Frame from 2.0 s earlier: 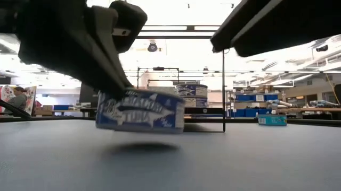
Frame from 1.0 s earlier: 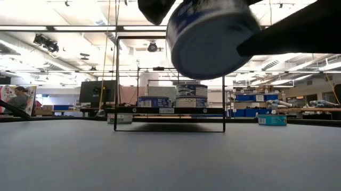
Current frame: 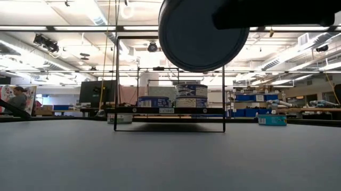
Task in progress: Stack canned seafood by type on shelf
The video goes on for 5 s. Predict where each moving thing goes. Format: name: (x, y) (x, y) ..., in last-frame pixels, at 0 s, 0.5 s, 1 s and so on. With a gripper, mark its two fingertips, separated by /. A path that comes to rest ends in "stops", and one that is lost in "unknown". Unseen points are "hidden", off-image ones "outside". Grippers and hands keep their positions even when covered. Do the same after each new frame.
blue albacore tuna can: (204, 27) (184, 20) (177, 10) (163, 2) (146, 10) (129, 23) (120, 37) (144, 58) (154, 73) (155, 85) (158, 88)
robot's left gripper: outside outside outside outside outside outside (115, 32)/(114, 40) (141, 54)/(137, 63) (152, 70)/(149, 79) (151, 79)/(148, 88) (151, 79)/(144, 92)
robot's right gripper: (215, 25)/(213, 14) (196, 13)/(197, 7) (192, 4)/outside outside outside (195, 3)/(195, 3) (182, 29)/(182, 29) (196, 54)/(196, 54) (196, 62)/(196, 62) (198, 65)/(198, 65) (199, 67)/(199, 67)

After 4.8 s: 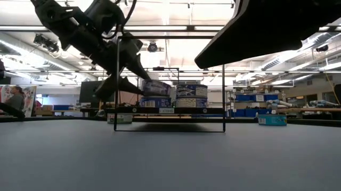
robot's left gripper: (150, 80)/(144, 93) (151, 77)/(144, 90) (148, 81)/(142, 93) (140, 64)/(140, 66) (133, 56)/(133, 56) (131, 63)/(131, 63) (132, 56)/(132, 56) (133, 53)/(133, 53) (134, 50)/(134, 50) stops
robot's right gripper: (199, 66)/(199, 66) (199, 67)/(199, 67) (198, 66)/(198, 66) (202, 40)/(202, 40) outside (229, 9)/(229, 9) (244, 45)/(244, 45) (255, 73)/(255, 73) (268, 99)/(268, 99) (262, 108)/(262, 108) (261, 117)/(261, 117)

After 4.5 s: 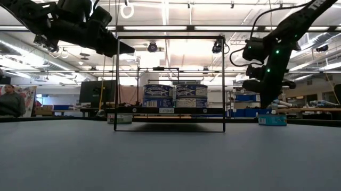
teal seafood can: (272, 120) (277, 121) (281, 122) (287, 123) (298, 123) (306, 124) (302, 125) (300, 126) (296, 126) (267, 127) (222, 128)
robot's left gripper: (134, 50)/(134, 50) (134, 50)/(134, 50) (134, 50)/(134, 50) (134, 50)/(134, 50) (134, 49)/(134, 49) (134, 49)/(134, 49) (134, 49)/(134, 49) (133, 44)/(133, 44) (124, 34)/(124, 33) (112, 27)/(112, 27) outside
robot's right gripper: (262, 108)/(262, 108) (261, 117)/(261, 117) (269, 118)/(269, 118) (286, 119)/(286, 119) (288, 90)/(288, 90) (310, 112)/(310, 112) (301, 116)/(301, 116) (301, 94)/(301, 94) (319, 123)/(319, 123) (302, 137)/(302, 137) (261, 117)/(261, 117)

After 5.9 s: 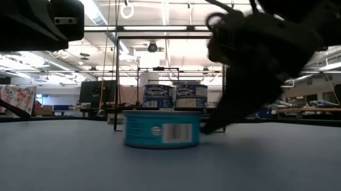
teal seafood can: (162, 129) (143, 130) (125, 130) (126, 130) (133, 115) (140, 90) (144, 68) (138, 87) (133, 105) stops
robot's left gripper: (62, 43)/(58, 43) (75, 53)/(50, 61) (88, 92)/(67, 105) (103, 110)/(85, 124) (102, 115)/(101, 116) (115, 74)/(115, 75) (137, 26)/(137, 26) (147, 11)/(146, 11) (130, 41)/(122, 37) (127, 63)/(117, 52) (127, 75)/(122, 65)
robot's right gripper: (206, 134)/(206, 134) (176, 125)/(176, 125) (174, 122)/(174, 122) (174, 121)/(174, 121) (183, 115)/(183, 117) (199, 41)/(191, 45) (184, 42)/(180, 25) (167, 63)/(169, 42) (167, 59)/(171, 44) (168, 59)/(172, 45) (169, 60)/(173, 47)

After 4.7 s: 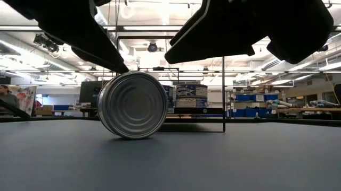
teal seafood can: (132, 105) (133, 105) (134, 105) (134, 86) (134, 54) (135, 13) (129, 0) (119, 8) (127, 33) (140, 61) (150, 81)
robot's left gripper: (126, 70)/(121, 61) (128, 81)/(124, 72) (126, 84)/(122, 76) (125, 87)/(122, 81) (122, 72)/(114, 69) outside outside outside (121, 34)/(120, 39) (138, 55)/(137, 60) (146, 74)/(144, 79)
robot's right gripper: (169, 61)/(173, 47) (169, 60)/(173, 47) (169, 61)/(173, 47) (169, 61)/(173, 47) (169, 61)/(173, 47) (171, 59)/(174, 45) (171, 58)/(176, 46) (171, 59)/(176, 47) (171, 60)/(176, 47) (173, 63)/(177, 50) (174, 70)/(177, 56)

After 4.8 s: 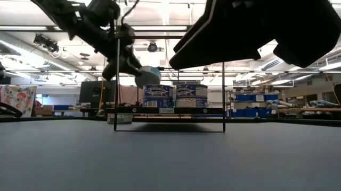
teal seafood can: (148, 78) (153, 84) hidden hidden hidden hidden hidden hidden hidden hidden hidden
robot's left gripper: (142, 68)/(141, 73) (149, 80)/(147, 85) (149, 79)/(147, 88) (144, 79)/(143, 87) (135, 68)/(135, 69) (129, 50)/(129, 50) (120, 43)/(120, 43) (119, 44)/(119, 44) (118, 45)/(118, 45) (116, 51)/(116, 51) (112, 63)/(112, 63)
robot's right gripper: (173, 67)/(176, 53) (174, 70)/(177, 57) (174, 71)/(177, 58) (174, 71)/(177, 58) (169, 82)/(172, 74) (162, 86)/(163, 85) (155, 90)/(155, 90) (161, 104)/(161, 104) (199, 51)/(199, 51) (213, 12)/(213, 12) (210, 17)/(210, 17)

